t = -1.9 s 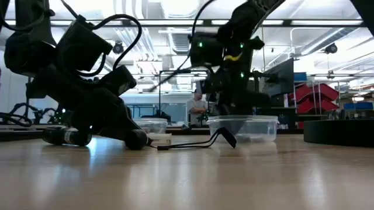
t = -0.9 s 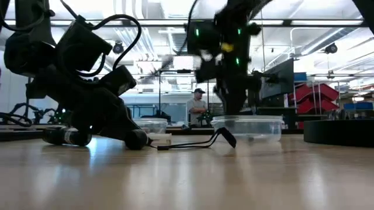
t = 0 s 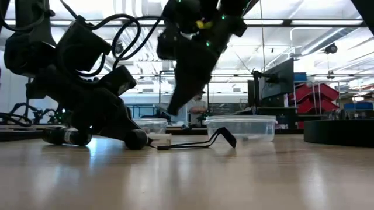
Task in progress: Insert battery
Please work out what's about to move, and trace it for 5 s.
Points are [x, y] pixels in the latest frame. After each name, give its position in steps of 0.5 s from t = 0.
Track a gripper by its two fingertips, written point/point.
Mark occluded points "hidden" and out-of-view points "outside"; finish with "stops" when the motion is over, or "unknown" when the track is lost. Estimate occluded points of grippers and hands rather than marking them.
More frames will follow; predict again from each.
battery: [167, 113] [164, 126] [162, 129] [161, 130] stops
right gripper: [174, 114]/[169, 112] [170, 130]/[166, 128] [168, 132]/[164, 130] [166, 131]/[163, 130] [165, 131]/[161, 129] [164, 130]/[160, 128] [177, 125]/[174, 123] [177, 134]/[174, 132] [179, 134]/[176, 131] [171, 129]/[167, 127] [170, 127]/[166, 125]

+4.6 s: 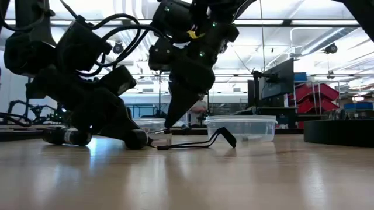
right gripper: [168, 128]/[165, 126] [170, 126]/[167, 125] [168, 130]/[164, 128] [165, 129]/[162, 128] [166, 130]/[162, 129] [168, 117]/[164, 116] [174, 115]/[170, 113] [180, 113]/[176, 111] [186, 110]/[182, 107] [192, 103]/[188, 100] [194, 103]/[190, 99]

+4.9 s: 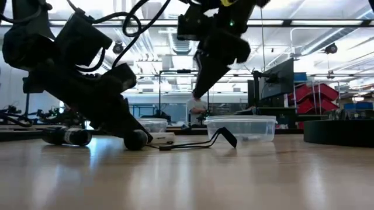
right gripper: [197, 99]/[193, 94] [183, 120]/[178, 115] [171, 138]/[168, 130] [167, 144]/[167, 135] [167, 144]/[167, 136] [166, 144]/[166, 137] [166, 144]/[166, 139] [166, 144]/[165, 139] [165, 144]/[165, 139] [166, 144]/[165, 139] [172, 140]/[171, 136]

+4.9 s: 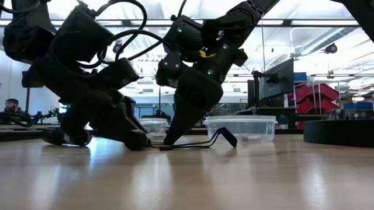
battery: [247, 138] [247, 138] [247, 138] [247, 138] [247, 138] [244, 137] [240, 136] [221, 132] [180, 122] [156, 121] [157, 130]
right gripper: [167, 144]/[166, 139] [192, 126]/[190, 121] [218, 107]/[215, 102] [243, 120]/[237, 118] [246, 124]/[241, 123] [243, 128]/[239, 127] [240, 132]/[236, 131] [222, 131]/[218, 130] [180, 123]/[176, 120] [155, 123]/[151, 119] [157, 131]/[154, 128]

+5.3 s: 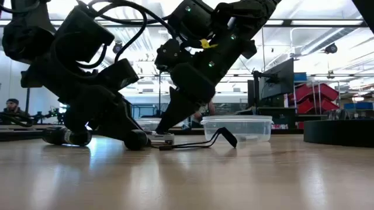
battery: [161, 142] [161, 142] [161, 142] [161, 142] [161, 142] [161, 142] [162, 142] [164, 142] [167, 144] stops
battery: [158, 134] [158, 134] [158, 134] [158, 134] [158, 135] [158, 135] [160, 135] [162, 136] [166, 139] [168, 143] [168, 144]
white battery holder: [159, 140] [159, 140] [159, 140] [159, 140] [158, 140] [159, 140] [160, 140] [162, 140] [166, 141] stops
right gripper: [160, 133]/[156, 131] [146, 121]/[141, 118] [147, 132]/[144, 129] [145, 124]/[141, 121] [145, 131]/[141, 128] [148, 131]/[144, 128] [161, 123]/[156, 120] [169, 132]/[165, 129] [170, 121]/[166, 118] [184, 108]/[180, 106] [226, 104]/[222, 102]

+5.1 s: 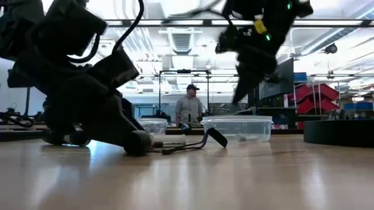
battery: [250, 138] [250, 138] [250, 138] [250, 138] [217, 118] [185, 99] [168, 129] [165, 140] [164, 145] stops
left gripper: [147, 147]/[149, 138] [155, 147]/[156, 141] [155, 147]/[156, 141] [155, 147]/[156, 141] [155, 147]/[156, 141] [155, 147]/[156, 141] [154, 147]/[155, 141] [149, 147]/[151, 140] [131, 142]/[138, 137] [108, 142]/[120, 139] [105, 152]/[119, 146]
right gripper: [236, 104]/[232, 102] [252, 124]/[247, 122] [250, 135]/[245, 134] [251, 135]/[246, 134] [215, 116]/[211, 113] [180, 96]/[176, 92] [162, 118]/[157, 114] [160, 116]/[156, 112] [161, 110]/[157, 107] stops

